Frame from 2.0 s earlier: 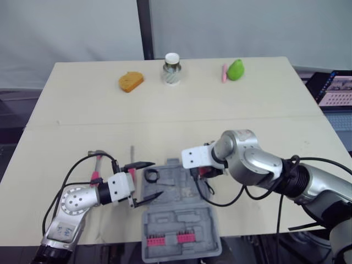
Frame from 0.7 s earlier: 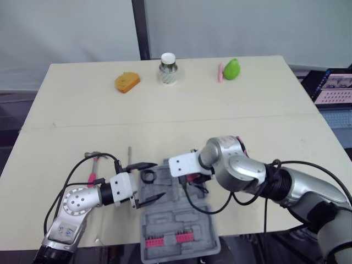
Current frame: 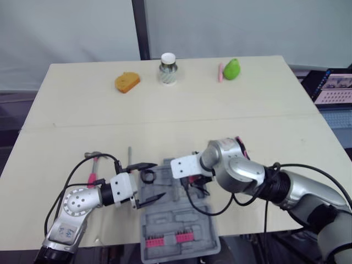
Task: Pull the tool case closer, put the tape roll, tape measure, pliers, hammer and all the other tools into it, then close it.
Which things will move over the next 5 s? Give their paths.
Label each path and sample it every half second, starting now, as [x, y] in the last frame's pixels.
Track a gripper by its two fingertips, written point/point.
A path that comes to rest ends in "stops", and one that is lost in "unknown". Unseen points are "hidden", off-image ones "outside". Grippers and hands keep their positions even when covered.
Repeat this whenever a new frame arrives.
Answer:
pink and black pliers: [240, 157] [240, 157] hidden [240, 157] [240, 157] [239, 159] [239, 162] [246, 161] stops
left gripper: [158, 164]/[166, 193] [158, 164]/[167, 192] [159, 163]/[168, 191] [158, 163]/[167, 191] [157, 163]/[166, 191] [156, 162]/[164, 190] [153, 163]/[162, 190] [137, 160]/[150, 183] [30, 174]/[58, 180] [29, 171]/[57, 177] [94, 163]/[113, 178]
right gripper: [188, 167]/[190, 183] [186, 166]/[189, 184] [188, 160]/[192, 181] [184, 158]/[183, 168] [186, 166]/[186, 177] [186, 167]/[185, 177] [186, 168]/[185, 178] [215, 158]/[210, 179] [305, 164]/[290, 171] [308, 166]/[292, 173] [282, 166]/[263, 173]

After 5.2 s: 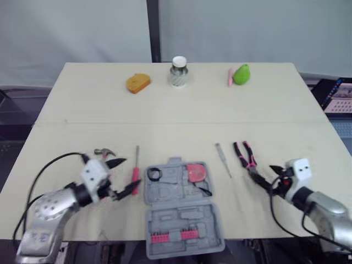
pink and black pliers: [247, 161] [246, 160] [245, 159] [221, 162] [185, 170] [169, 185] [169, 187] [168, 189] stops
left gripper: [127, 159]/[141, 179] [151, 159]/[162, 183] [174, 159]/[182, 187] [158, 168]/[166, 197] [120, 184]/[132, 213] [109, 200]/[125, 228] [110, 198]/[127, 225] [110, 197]/[127, 224] [111, 197]/[127, 224] [112, 193]/[128, 220] [113, 190]/[129, 216]
right gripper: [269, 166]/[248, 172] [262, 166]/[247, 171] [255, 167]/[247, 170] [231, 164]/[228, 170] [200, 164]/[199, 174] [184, 180]/[183, 187] [184, 182]/[183, 189] [183, 183]/[182, 190] [182, 181]/[181, 193] [167, 173]/[166, 185] [155, 178]/[155, 182]

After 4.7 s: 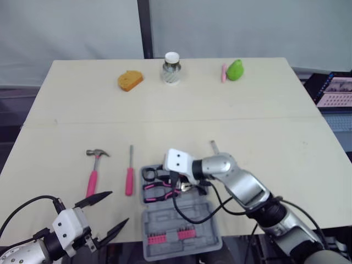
pink tape measure: hidden [191, 171] [191, 171] [190, 173] [193, 173] [193, 173] [193, 173] [193, 173] [193, 173] [194, 171] [198, 167]
grey tool case: [179, 207] [179, 207] [179, 207] [178, 210] [180, 208] [180, 208] [180, 208] [180, 208] [180, 208] [182, 205] [183, 199]
pink and black pliers: [167, 191] [167, 191] [167, 191] [166, 193] [169, 192] [169, 192] [169, 192] [169, 192] [169, 192] [171, 189] [174, 183]
clear tester screwdriver: [218, 157] [218, 157] [217, 158] [216, 159] [219, 159] [219, 159] [219, 159] [219, 159] [220, 159] [224, 159] [226, 160]
left gripper: [113, 191]/[129, 218] [113, 190]/[129, 216] [113, 189]/[130, 215] [115, 184]/[131, 208] [83, 169]/[104, 185] [23, 183]/[51, 188] [34, 177]/[61, 183] [97, 194]/[108, 201] [137, 207]/[138, 211] [147, 204]/[149, 206] [152, 194]/[153, 196]
right gripper: [157, 168]/[156, 178] [153, 184]/[155, 185] [153, 184]/[154, 186] [152, 185]/[153, 187] [220, 156]/[215, 165] [284, 165]/[269, 176] [283, 164]/[268, 175] [240, 185]/[234, 191] [212, 197]/[210, 199] [208, 196]/[207, 198] [210, 192]/[209, 194]

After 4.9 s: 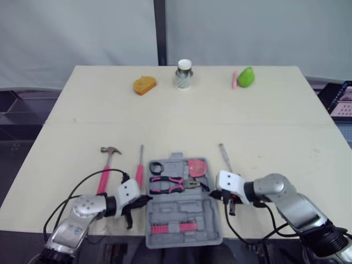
pink tape measure: [197, 168] [201, 163] [201, 161] [201, 159] [201, 157] [201, 156] stops
grey tool case: [183, 201] [182, 194] [182, 190] [183, 188] [183, 187] [184, 185] stops
pink and black pliers: [174, 185] [176, 178] [177, 173] [177, 173] [177, 172] [177, 171] stops
left gripper: [151, 196]/[153, 198] [153, 186]/[155, 189] [153, 182]/[155, 184] [154, 182]/[156, 183] [155, 181]/[157, 183] [156, 180]/[158, 182] stops
right gripper: [210, 193]/[209, 195] [211, 189]/[210, 191] [211, 186]/[210, 188] [211, 183]/[210, 185] [211, 181]/[210, 183] [211, 180]/[210, 182] stops

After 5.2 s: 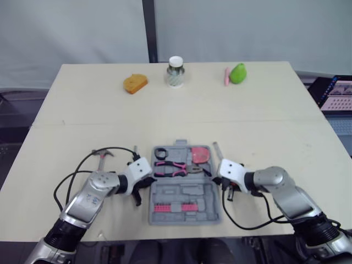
clear tester screwdriver: [222, 158] [222, 158] [222, 158] [222, 158] [220, 158] [220, 158] [219, 157] [217, 157] [218, 157] [224, 152] [183, 182]
left gripper: [155, 178]/[157, 180] [152, 178]/[154, 180] [145, 169]/[146, 172] [130, 151]/[131, 154] [19, 164]/[48, 164] [31, 162]/[57, 162] [146, 141]/[157, 165] [180, 142]/[188, 172] [183, 140]/[197, 169] [173, 140]/[180, 172] [120, 185]/[130, 215]
right gripper: [212, 179]/[211, 180] [212, 178]/[211, 180] [218, 174]/[217, 176] [231, 164]/[230, 167] [308, 144]/[287, 149] [297, 147]/[275, 152] [247, 149]/[231, 155] [227, 151]/[218, 155] [219, 157]/[215, 160] [227, 153]/[223, 155] [185, 180]/[184, 183]

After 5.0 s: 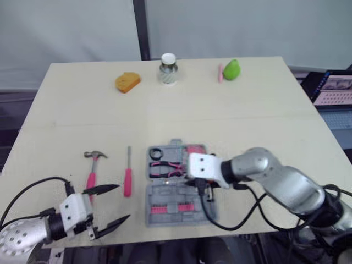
clear tester screwdriver: [183, 182] [174, 185] [171, 187] [170, 187] [169, 188] [169, 185] stops
left gripper: [120, 185]/[130, 215] [117, 193]/[130, 221] [116, 195]/[131, 223] [117, 193]/[132, 221] [118, 191]/[133, 219] [120, 190]/[134, 217] [121, 185]/[136, 212] [123, 183]/[138, 209] [124, 181]/[138, 207] [122, 178]/[137, 201] [119, 174]/[135, 195]
right gripper: [185, 180]/[184, 183] [177, 183]/[177, 187] [174, 185]/[173, 188] [173, 185]/[172, 189] [172, 186]/[172, 190] [174, 180]/[174, 191] [170, 176]/[169, 180] [171, 178]/[170, 180] [171, 180]/[170, 182] [174, 176]/[172, 180] [178, 171]/[176, 177]

